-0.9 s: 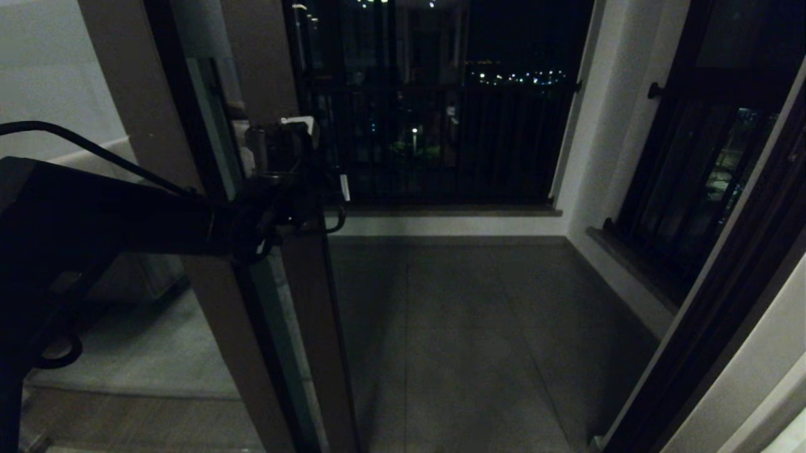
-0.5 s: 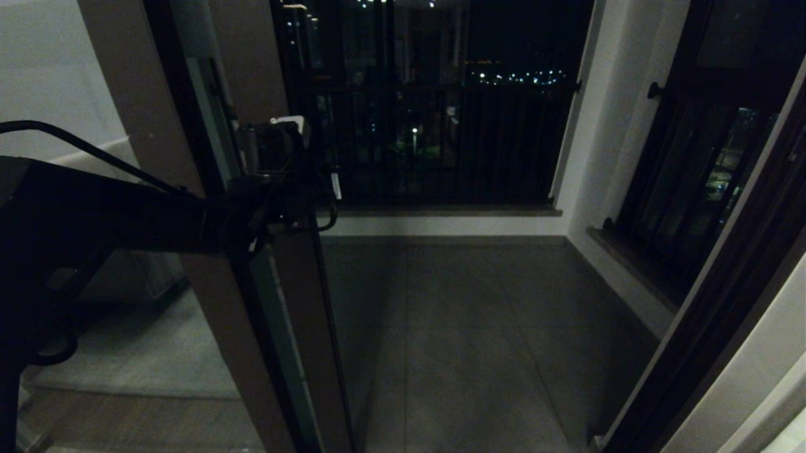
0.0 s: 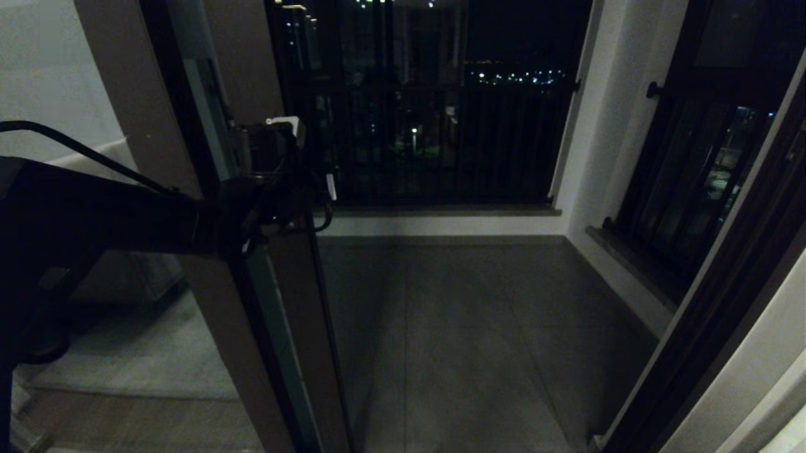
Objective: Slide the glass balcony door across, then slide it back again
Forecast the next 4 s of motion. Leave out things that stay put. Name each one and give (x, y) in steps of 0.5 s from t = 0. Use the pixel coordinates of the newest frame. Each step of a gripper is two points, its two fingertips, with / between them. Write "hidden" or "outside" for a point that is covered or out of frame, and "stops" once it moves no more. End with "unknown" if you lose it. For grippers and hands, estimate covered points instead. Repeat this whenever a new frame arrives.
sliding glass balcony door: (164, 226) (152, 226) (141, 226) stops
left gripper: (278, 161)/(286, 169) (263, 163)/(271, 171) (247, 165)/(255, 173) (233, 179)/(245, 185) (91, 193)/(107, 200) outside outside outside outside

